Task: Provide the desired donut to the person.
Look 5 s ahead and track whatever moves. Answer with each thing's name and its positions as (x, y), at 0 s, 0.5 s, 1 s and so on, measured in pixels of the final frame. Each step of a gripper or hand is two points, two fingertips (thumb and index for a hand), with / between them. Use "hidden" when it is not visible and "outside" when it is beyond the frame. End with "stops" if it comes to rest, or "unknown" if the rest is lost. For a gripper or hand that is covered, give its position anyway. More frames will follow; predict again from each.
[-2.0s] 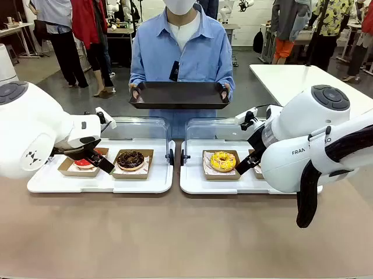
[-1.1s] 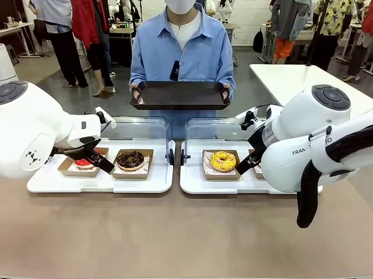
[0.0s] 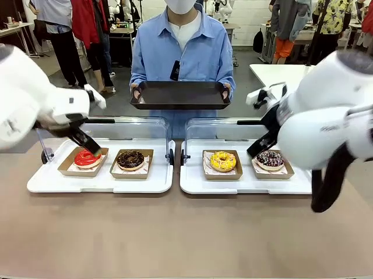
hand on the right: (224, 84)/(224, 98) (224, 84)/(223, 97) (225, 83)/(223, 96) (226, 81)/(223, 95) (226, 81)/(224, 95) (225, 82)/(223, 95) (224, 83)/(222, 96) (223, 83)/(221, 96) (223, 83)/(221, 96) (224, 82)/(222, 94) (226, 75)/(227, 85)
robot's left gripper: (98, 156)/(79, 142) (79, 112)/(56, 96) (79, 113)/(56, 97) (81, 113)/(60, 97) (67, 113)/(64, 99) (24, 115)/(29, 99) (8, 114)/(12, 99) outside outside/(2, 115) stops
robot's right gripper: (271, 145)/(249, 157) (306, 107)/(279, 121) (307, 108)/(280, 122) (307, 105)/(282, 121) (320, 104)/(309, 119) (347, 106)/(346, 119) (352, 105)/(357, 117) (358, 107)/(369, 119) (363, 107)/outside stops

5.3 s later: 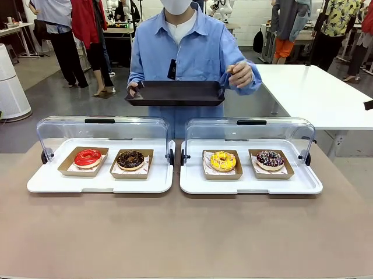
black serving tray: (175, 94) (171, 93) (167, 92) (165, 92) (166, 93) (167, 93) (168, 94) (170, 94) stops
hand on the left: (137, 85)/(134, 95) (133, 85)/(131, 95) (130, 85)/(127, 96) (127, 85)/(124, 96) (129, 85)/(126, 95) (130, 84)/(127, 95) (132, 84)/(129, 95) (134, 84)/(130, 95) stops
hand on the right: (228, 71)/(230, 80) (223, 79)/(226, 93) (217, 88)/(222, 106) (213, 95)/(219, 116) (214, 94)/(219, 116) (215, 94)/(220, 115) (215, 93)/(220, 115) (216, 93)/(220, 114) stops
robot's right gripper: (365, 107)/outside (365, 107)/outside (365, 107)/outside (365, 107)/outside (365, 107)/outside (325, 99)/(340, 110) (263, 114)/(270, 126) (245, 137)/(249, 152) (244, 142)/(249, 156) (244, 141)/(249, 156) (238, 139)/(240, 155)

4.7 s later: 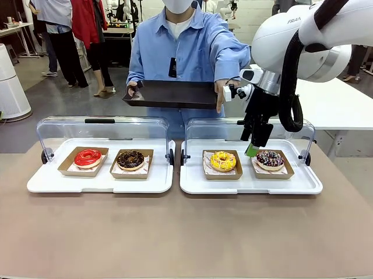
hand on the right: (216, 92)/(219, 113) (216, 92)/(218, 112) (215, 92)/(217, 112) (215, 92)/(218, 112) (216, 92)/(218, 112) (217, 92)/(219, 112) (218, 92)/(220, 111) (219, 92)/(221, 111) (224, 85)/(227, 102) (227, 81)/(230, 96) (222, 87)/(221, 100)
robot's right gripper: (244, 141)/(249, 156) (228, 142)/(229, 159) (213, 155)/(214, 171) (214, 157)/(215, 173) (213, 158)/(215, 174) (208, 160)/(210, 177) (208, 164)/(209, 182) (208, 166)/(210, 183) (207, 174)/(207, 178) stops

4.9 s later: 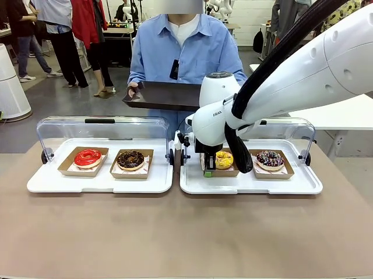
yellow donut in a cardboard box: (220, 162) (223, 156) (228, 135) (229, 115) (228, 107) (228, 106) (228, 106) (226, 100) (222, 89) (213, 84) (211, 89)
black serving tray: (172, 96) (173, 97) (172, 97) (172, 96) (171, 97) (173, 104) stops
hand on the left: (138, 85)/(133, 96) (137, 86)/(133, 97) (135, 85)/(131, 97) (133, 84)/(130, 96) (129, 85)/(126, 98) (124, 91)/(120, 106) (123, 93)/(119, 108) (123, 93)/(118, 109) (123, 92)/(119, 107) stops
hand on the right: (222, 87)/(221, 100) (222, 87)/(221, 100) (222, 87)/(223, 100) (221, 87)/(223, 99) (221, 87)/(224, 100) (224, 90)/(228, 105) (225, 92)/(229, 107) (226, 92)/(229, 107) (227, 92)/(230, 107) stops
robot's right gripper: (207, 175)/(207, 176) (211, 174)/(211, 175) (214, 149)/(214, 149) (211, 114)/(211, 115) (211, 114)/(211, 115) (211, 114)/(211, 114) (211, 114)/(211, 114) (211, 114)/(211, 114) (205, 96)/(205, 96) (198, 90)/(198, 91) (195, 95)/(195, 95)

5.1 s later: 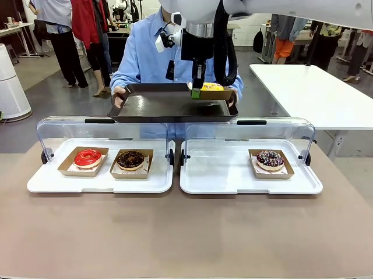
yellow donut in a cardboard box: (210, 91) (209, 97) (208, 99) (207, 101) (206, 102) (206, 99) (209, 90) (207, 88) (206, 94) stops
black serving tray: (174, 103) (174, 103) (173, 104) (172, 104) (171, 105) (171, 102) (178, 92) (178, 90) (180, 95) stops
hand on the left: (125, 91)/(120, 106) (125, 91)/(120, 106) (124, 91)/(119, 107) (123, 92)/(118, 107) (122, 92)/(117, 107) (122, 91)/(117, 105) (129, 81)/(126, 94) (137, 80)/(134, 91) (139, 84)/(137, 96) stops
hand on the right: (229, 91)/(230, 106) (230, 91)/(230, 106) (229, 91)/(230, 106) (229, 91)/(229, 106) (228, 91)/(229, 106) (229, 90)/(230, 103) (231, 83)/(235, 95) (226, 80)/(226, 92) (224, 84)/(224, 97) stops
robot's right gripper: (195, 97)/(195, 97) (195, 102)/(195, 104) (195, 100)/(195, 106) (195, 94)/(194, 107) (196, 91)/(196, 106) (222, 90)/(227, 104) (262, 121)/(274, 139) (261, 127)/(272, 146) stops

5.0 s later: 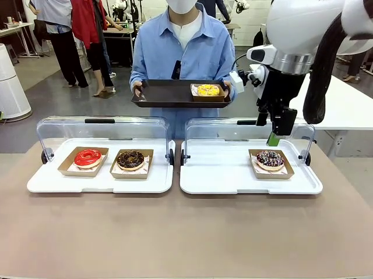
hand on the left: (141, 84)/(139, 95) (142, 83)/(139, 94) (142, 84)/(139, 94) (142, 84)/(139, 95) (140, 83)/(138, 95) (137, 81)/(133, 94) (122, 78)/(124, 97) (129, 90)/(126, 109) (126, 96)/(123, 117) (122, 96)/(121, 117) (122, 96)/(122, 117)
hand on the right: (224, 82)/(225, 96) (224, 82)/(226, 95) (223, 82)/(226, 95) (222, 82)/(225, 95) (223, 83)/(225, 96) (224, 81)/(227, 94) (226, 80)/(229, 92) (226, 80)/(230, 91) (223, 80)/(226, 91) (218, 80)/(221, 91) (216, 81)/(220, 92)
robot's left gripper: outside/(1, 118) outside/(1, 118) outside/(1, 118) outside/(1, 118) outside/(1, 118) outside/(1, 118) outside/(1, 118) outside/(1, 118) outside/(1, 118) outside/(7, 108) (57, 139)/(64, 121)
robot's right gripper: (261, 126)/(272, 145) (301, 130)/(320, 151) (366, 122)/outside (369, 130)/outside (365, 131)/outside stops

